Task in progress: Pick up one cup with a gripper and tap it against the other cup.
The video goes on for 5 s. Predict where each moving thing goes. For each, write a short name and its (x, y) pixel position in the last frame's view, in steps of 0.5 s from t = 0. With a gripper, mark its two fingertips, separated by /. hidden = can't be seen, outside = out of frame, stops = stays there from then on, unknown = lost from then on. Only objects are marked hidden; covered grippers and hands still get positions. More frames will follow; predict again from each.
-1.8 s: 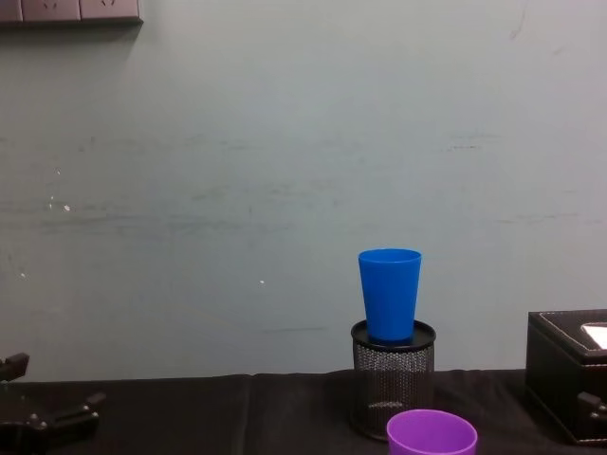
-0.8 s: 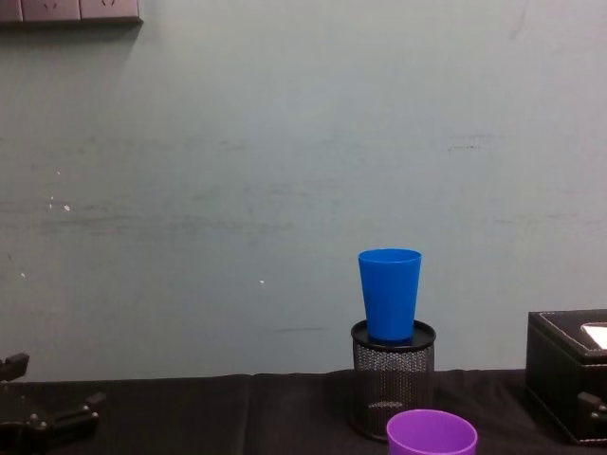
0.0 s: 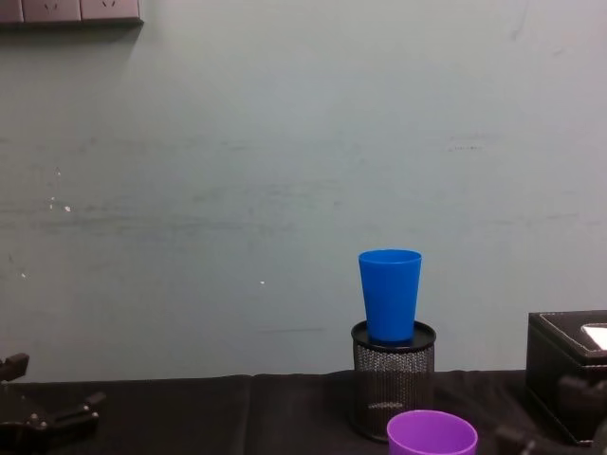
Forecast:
purple plastic cup: (432, 453) (432, 453) (432, 453) (432, 453) (432, 453) (432, 453) (430, 442) (423, 398) (416, 344) stops
robot's right gripper: (502, 436)/(563, 386) outside/(520, 448) outside/(495, 446) outside/(470, 437) outside/(444, 422) outside/(438, 419) outside/(430, 423) (376, 370)/(420, 340) (369, 312)/(413, 289) stops

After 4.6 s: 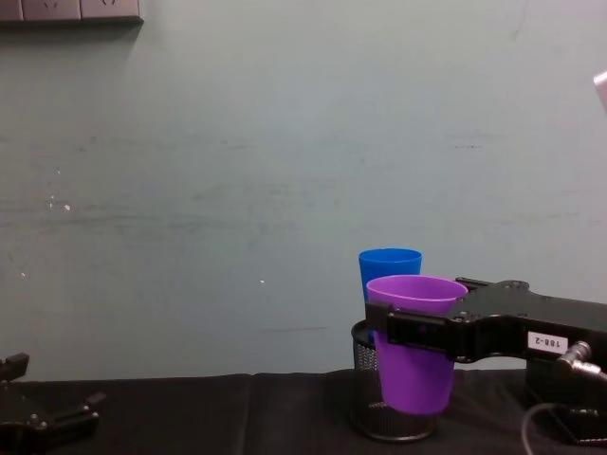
purple plastic cup: (416, 341) (416, 341) (416, 341) (416, 341) (416, 341) (416, 341) (420, 359) (411, 333) (402, 318) (399, 311) (396, 304)
robot's right gripper: (370, 314)/(413, 291) (370, 315)/(414, 291) (370, 315)/(414, 291) (370, 315)/(414, 291) (370, 315)/(414, 291) (370, 315)/(414, 291) (375, 333)/(419, 311) (370, 310)/(412, 290) (364, 295)/(405, 278) (360, 287)/(401, 271) (358, 282)/(398, 266)

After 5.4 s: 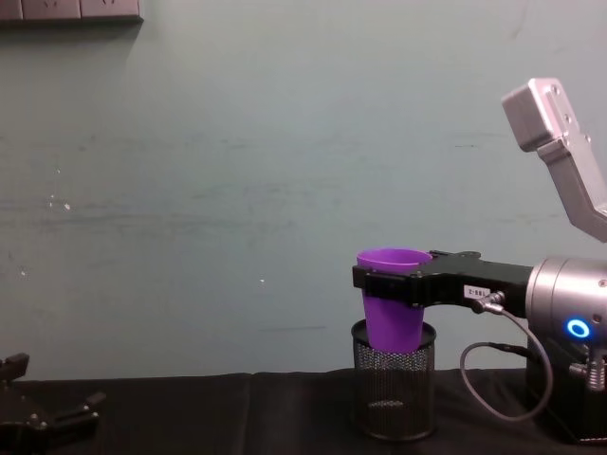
purple plastic cup: (394, 298) (391, 292) (387, 288) stops
robot's right gripper: (357, 276)/(397, 261) (355, 270)/(395, 255) (351, 265)/(390, 252) (347, 263)/(385, 250) stops

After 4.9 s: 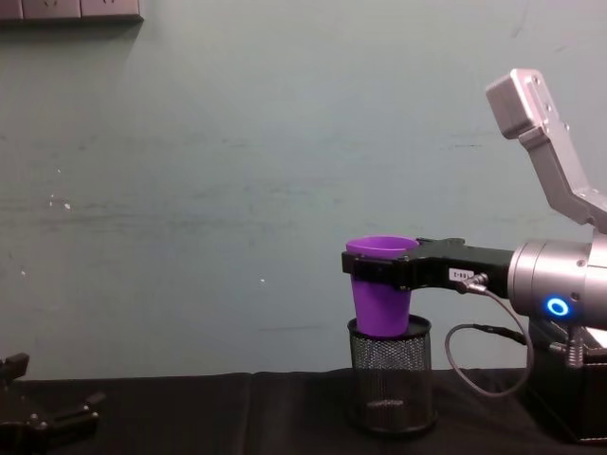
purple plastic cup: (382, 283) (385, 293) (401, 336) (415, 396) (426, 430) (434, 448) (433, 453) stops
robot's right gripper: (347, 263)/(385, 249) (346, 267)/(386, 251) (358, 310)/(400, 287) (368, 375)/(412, 340) (382, 428)/(428, 392) (388, 448)/(435, 414) outside/(433, 428) outside/(442, 421) (385, 393)/(452, 351) (466, 380)/(541, 354) (487, 401)/(564, 377)

